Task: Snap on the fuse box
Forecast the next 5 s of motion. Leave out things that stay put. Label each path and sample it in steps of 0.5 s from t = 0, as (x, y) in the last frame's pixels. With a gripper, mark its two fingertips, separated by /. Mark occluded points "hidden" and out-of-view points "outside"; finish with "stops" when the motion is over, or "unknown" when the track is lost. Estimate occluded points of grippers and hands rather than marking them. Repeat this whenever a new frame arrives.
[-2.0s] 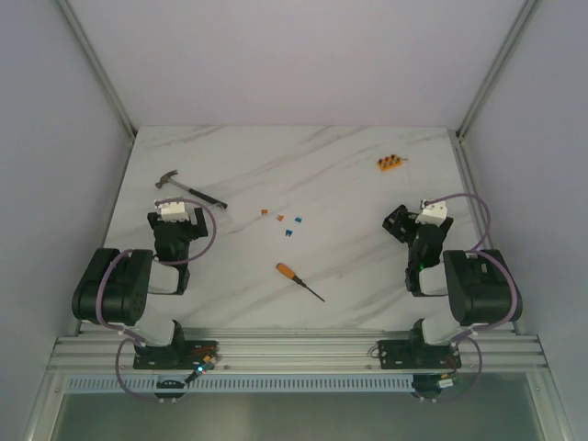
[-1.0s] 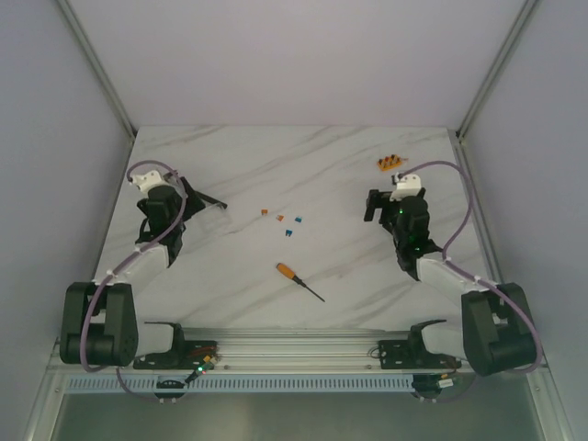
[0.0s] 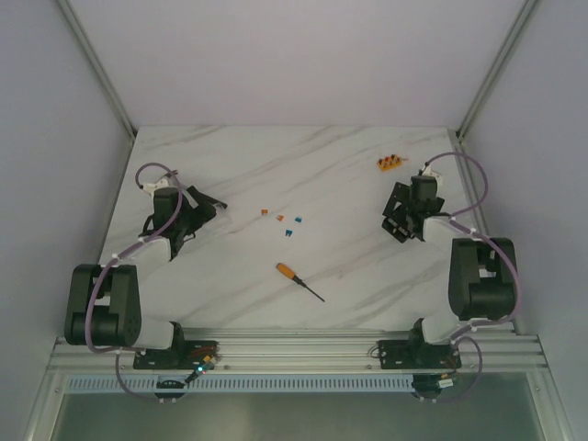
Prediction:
black fuse box: (399, 225) (363, 227) (347, 231) (347, 232) (338, 238) (329, 244) stops
left gripper: (192, 186)/(216, 211) (193, 186)/(217, 210) (199, 185)/(227, 207) (219, 195)/(247, 219) (227, 197)/(254, 223) (235, 199)/(261, 226) (233, 199)/(259, 225) (231, 198)/(258, 224) (229, 198)/(257, 224) stops
right gripper: (386, 214)/(401, 225) (351, 218)/(368, 227) (350, 219)/(367, 225) (350, 217)/(366, 221) (340, 227)/(353, 234) (329, 237)/(340, 246) (323, 234)/(334, 244) (316, 231)/(328, 242) (310, 229)/(322, 240) (303, 226)/(316, 238) (297, 223)/(310, 236)

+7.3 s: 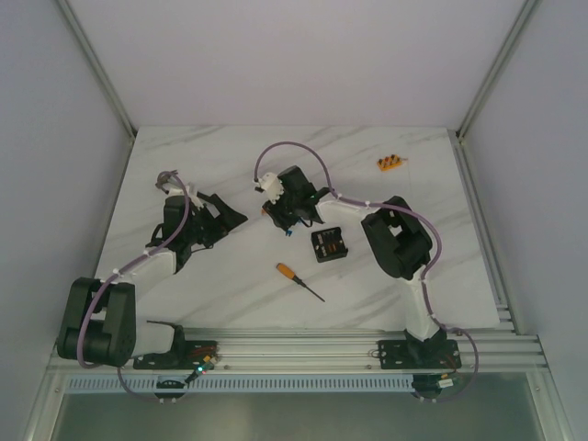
left gripper: (214, 194)/(247, 219) (214, 194)/(247, 219) (215, 195)/(248, 219) (218, 195)/(250, 220) (224, 194)/(256, 218) (215, 194)/(249, 217) (204, 198)/(238, 221) (202, 201)/(236, 223) (203, 201)/(237, 224) (208, 203)/(242, 225) (226, 205)/(260, 222)
right gripper: (267, 210)/(283, 227) (267, 207)/(283, 225) (267, 206)/(283, 224) (268, 206)/(284, 223) (272, 209)/(287, 225) (265, 217)/(282, 233) (256, 222)/(275, 238) (254, 222)/(273, 238) (254, 221)/(273, 236) (261, 219)/(274, 232) (270, 213)/(276, 221)

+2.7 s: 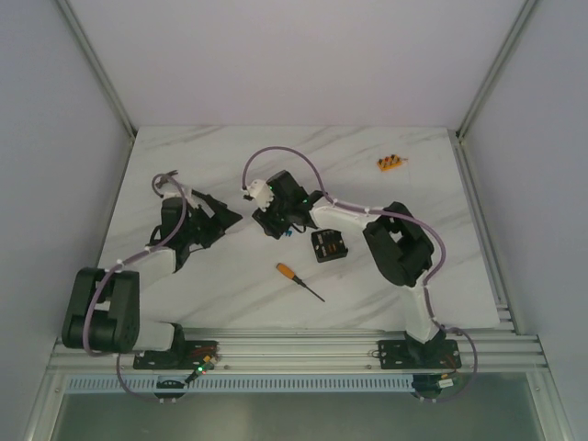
left gripper: (208, 195)/(242, 217) (202, 201)/(236, 223) (202, 201)/(236, 223) (204, 202)/(238, 224) (215, 204)/(249, 224) (234, 206)/(268, 220) (241, 207)/(273, 217) (243, 207)/(274, 217) (246, 208)/(275, 218) (263, 215)/(283, 222) (282, 222)/(292, 228)
right gripper: (258, 221)/(277, 238) (254, 222)/(274, 239) (254, 222)/(273, 237) (256, 221)/(273, 235) (268, 216)/(276, 224) (272, 211)/(277, 218) (270, 209)/(275, 216) (269, 210)/(274, 217) (270, 213)/(274, 218) (280, 217)/(283, 223) (292, 222)/(294, 228)

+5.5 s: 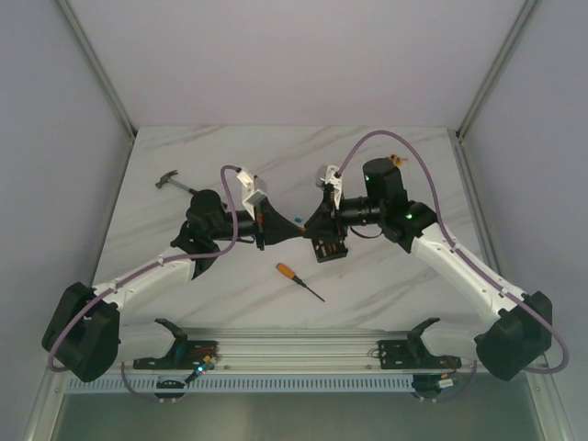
small orange blade fuse: (302, 229) (304, 239) (305, 243) (306, 235) hidden hidden hidden hidden hidden hidden hidden
left gripper: (301, 229)/(301, 233) (303, 237)/(303, 241) (304, 242)/(304, 245) (306, 233)/(307, 242) (284, 212)/(305, 234) (283, 208)/(307, 237) (290, 212)/(312, 242) (295, 216)/(314, 246) stops
right gripper: (303, 227)/(304, 232) (304, 234)/(305, 239) (305, 240)/(306, 243) (308, 233)/(310, 237) (326, 233)/(330, 238) (331, 239)/(336, 243) (330, 242)/(336, 246) stops

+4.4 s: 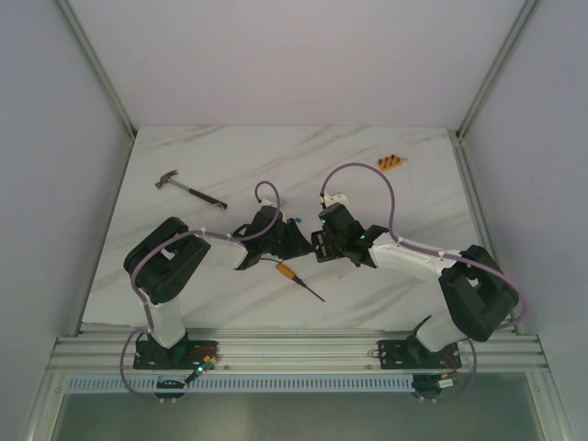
left gripper: (292, 219)/(313, 250) (292, 219)/(313, 250) (292, 219)/(313, 250) (292, 219)/(313, 250) (292, 219)/(313, 250) (292, 219)/(313, 250) (291, 220)/(312, 251) (289, 221)/(310, 252) (287, 222)/(309, 253) (275, 220)/(298, 250) (261, 217)/(285, 245)
right gripper: (330, 243)/(335, 247) (330, 244)/(335, 247) (330, 244)/(335, 247) (331, 243)/(337, 246) (332, 244)/(337, 246) (332, 244)/(337, 246) (330, 245)/(336, 246) (329, 246)/(334, 247) (327, 246)/(333, 247) (314, 243)/(322, 242) (301, 238)/(313, 236)

